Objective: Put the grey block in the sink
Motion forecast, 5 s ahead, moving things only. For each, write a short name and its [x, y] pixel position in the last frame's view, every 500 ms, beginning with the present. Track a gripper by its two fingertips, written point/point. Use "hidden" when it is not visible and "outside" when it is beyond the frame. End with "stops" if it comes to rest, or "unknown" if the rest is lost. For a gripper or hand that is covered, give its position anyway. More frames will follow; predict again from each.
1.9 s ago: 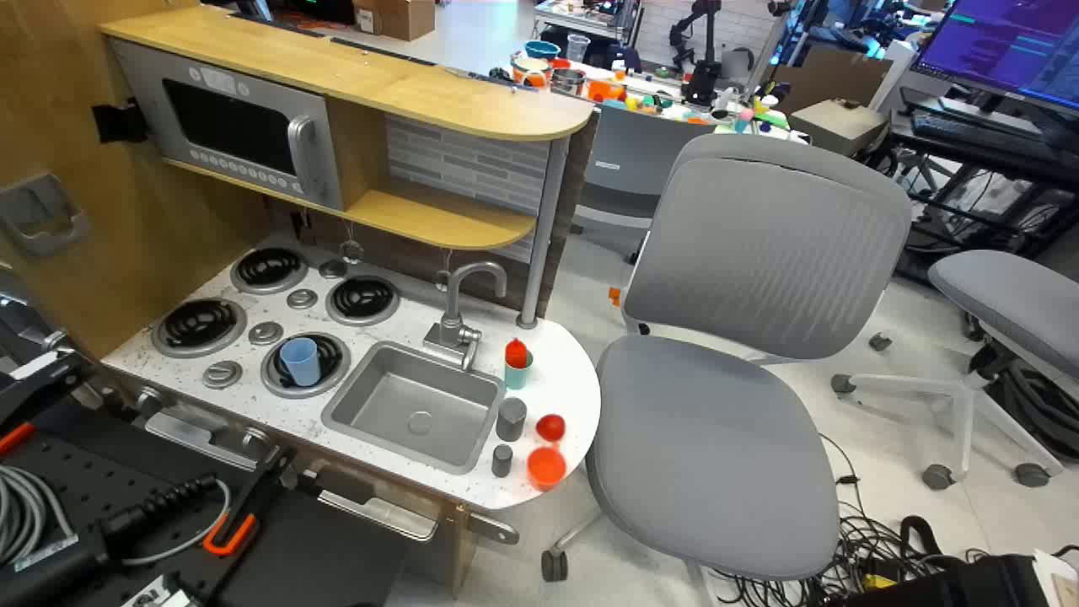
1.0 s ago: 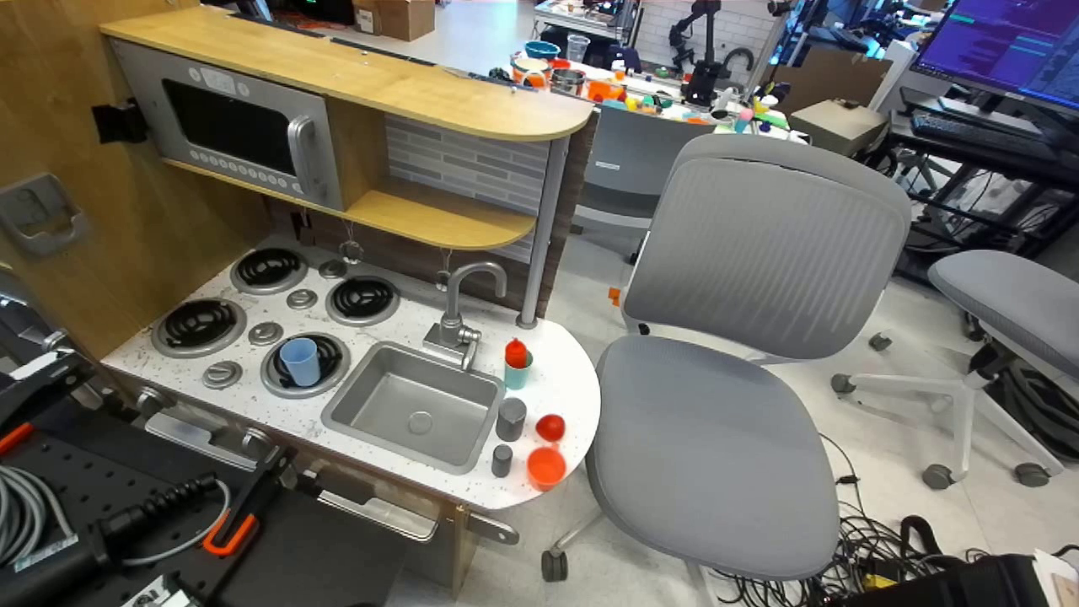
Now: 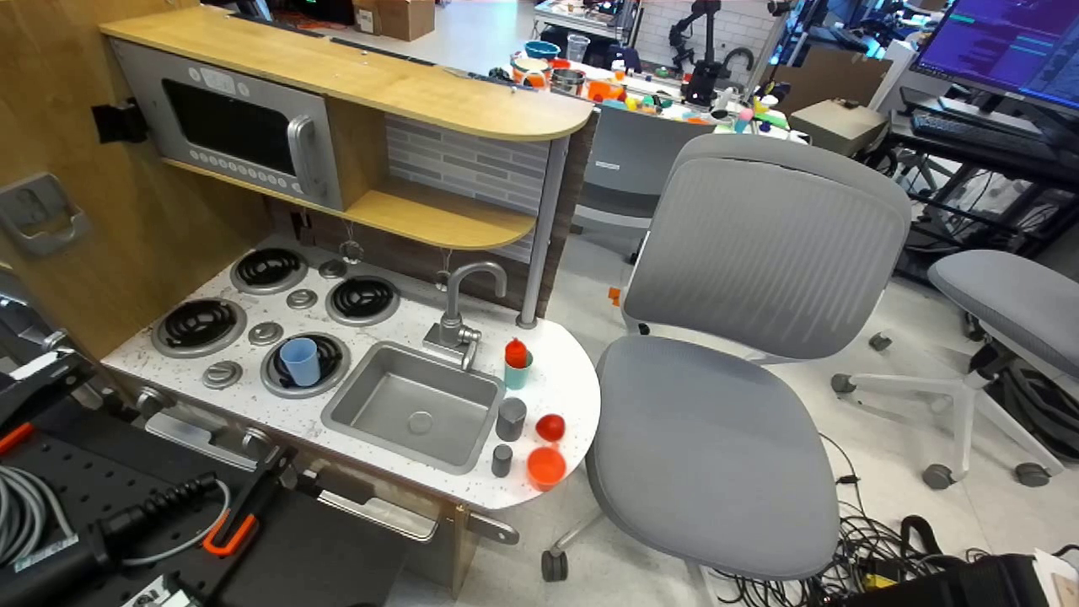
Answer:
gripper: outside outside [431, 96]/[327, 72] [507, 195]/[418, 170] [539, 277]/[460, 250] [548, 327]/[480, 302] [553, 348]/[491, 325] [559, 374]/[498, 355] [551, 404]/[493, 386] [552, 422]/[497, 404] [542, 423]/[489, 405]

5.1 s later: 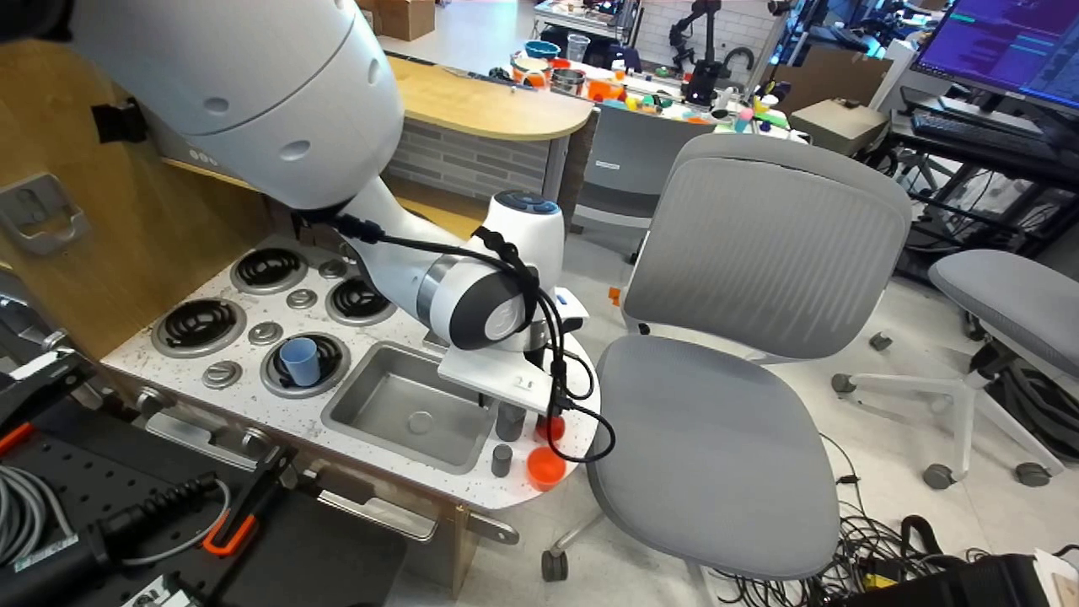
large grey cylindrical block: [511, 418] [492, 398] [472, 378] [452, 365] [427, 378] [403, 390] [397, 397] [397, 403] stops
gripper: [539, 421]/[487, 404] [527, 419]/[499, 410] [516, 379]/[493, 373] [465, 369]/[440, 362] [440, 372]/[415, 367] [414, 383]/[389, 380] [415, 406]/[391, 404] [409, 405]/[386, 402] [409, 398]/[384, 394] [419, 391]/[371, 383] [432, 391]/[387, 372]

